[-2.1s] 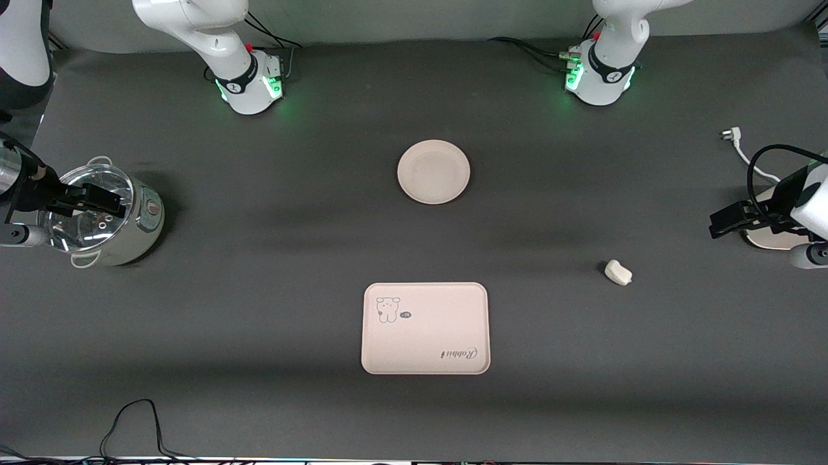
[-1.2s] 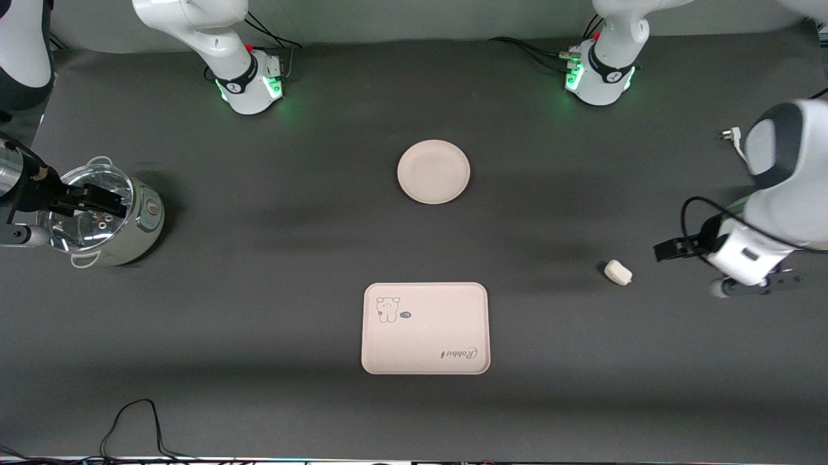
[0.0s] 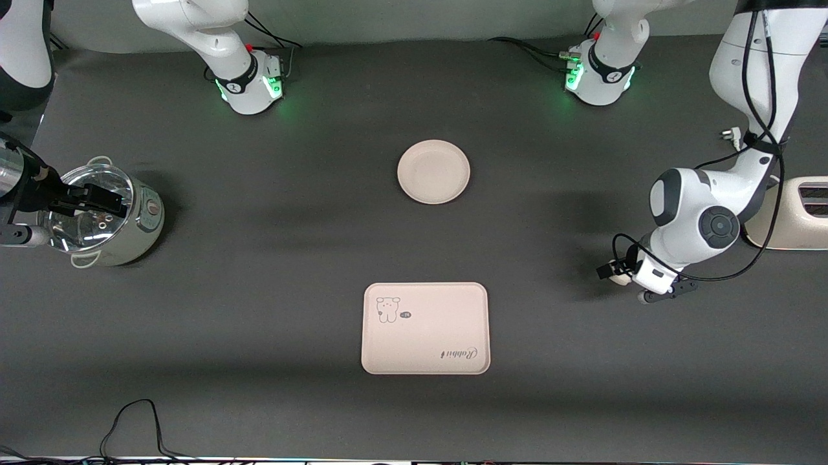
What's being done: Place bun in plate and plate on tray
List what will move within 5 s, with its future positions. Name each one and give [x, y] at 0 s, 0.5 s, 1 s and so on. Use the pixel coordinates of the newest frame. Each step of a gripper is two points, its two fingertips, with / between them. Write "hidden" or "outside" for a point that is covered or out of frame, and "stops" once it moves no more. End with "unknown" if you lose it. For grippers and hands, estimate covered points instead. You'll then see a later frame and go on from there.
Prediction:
white bun: [618, 273] [618, 272] [618, 271] [545, 214] [455, 177] [431, 177] hidden hidden hidden hidden hidden
robot's left gripper: [602, 275]/[633, 265] [604, 274]/[626, 267] [613, 267]/[618, 265] [534, 205]/[538, 204] [448, 171]/[451, 170] [438, 180]/[441, 179] [435, 182]/[441, 180] [424, 185]/[452, 174] stops

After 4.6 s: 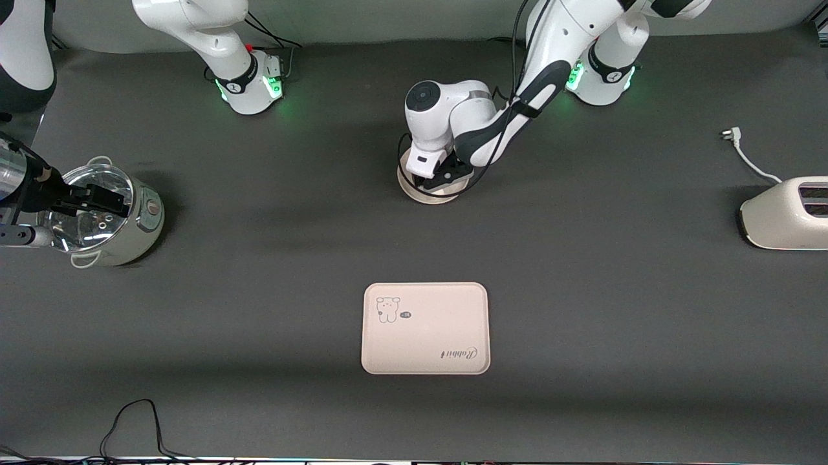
robot's left gripper: [428, 187]/[457, 175] [428, 188]/[457, 176] [439, 214]/[472, 201] [489, 232]/[530, 224] [611, 241]/[660, 237] [678, 221]/[729, 217] [713, 218]/[765, 215] [705, 217]/[759, 216] [708, 216]/[764, 215] [711, 214]/[767, 213] [717, 214]/[774, 212]
robot's right gripper: [77, 211]/[124, 212] [77, 211]/[125, 212] [82, 210]/[129, 211] [154, 205]/[199, 206] [271, 175]/[314, 182] [368, 129]/[410, 131] [368, 145]/[406, 137] [375, 163]/[406, 155] [378, 178]/[404, 170] [385, 181]/[410, 174] [394, 182]/[408, 178]

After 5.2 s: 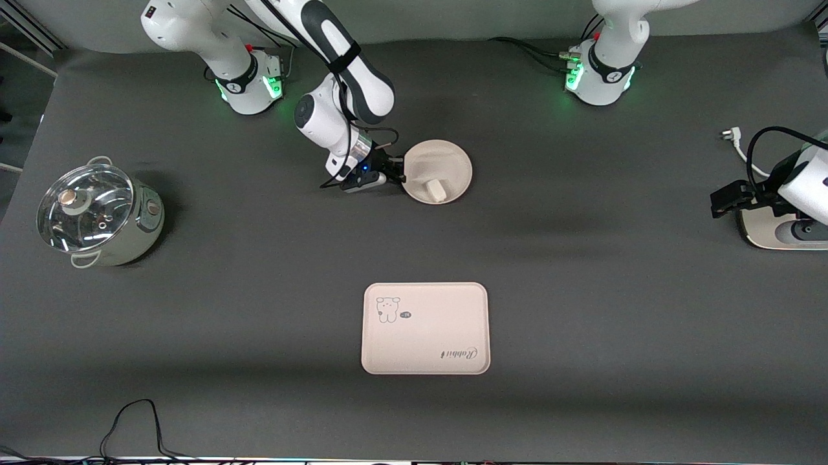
white bun: [436, 190] [437, 159] [431, 166] [425, 170] [418, 174] [419, 221] [424, 281] [427, 311] stops
round beige plate: [436, 172] [437, 177] [433, 184] [427, 189] [422, 195] [421, 243] [426, 304] [426, 334] stops
robot's right gripper: [399, 181]/[403, 180] [400, 182]/[401, 182] [395, 193]/[396, 192] [381, 208]/[382, 208] [379, 207]/[381, 207] [375, 257]/[376, 256] [378, 320]/[379, 319] [381, 337]/[382, 337] [384, 334]/[387, 334] [373, 332]/[400, 330] [304, 278]/[343, 277]

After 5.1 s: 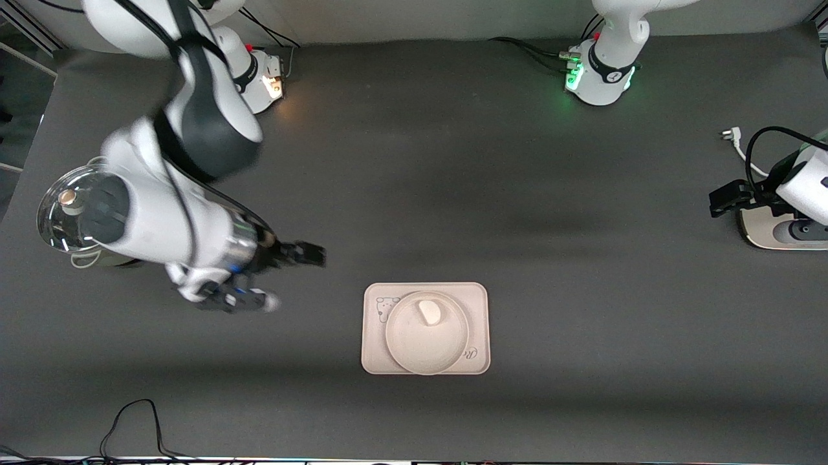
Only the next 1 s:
robot's right gripper: [276, 261]/[318, 259] [128, 191]/[177, 186] [73, 195]/[121, 194]

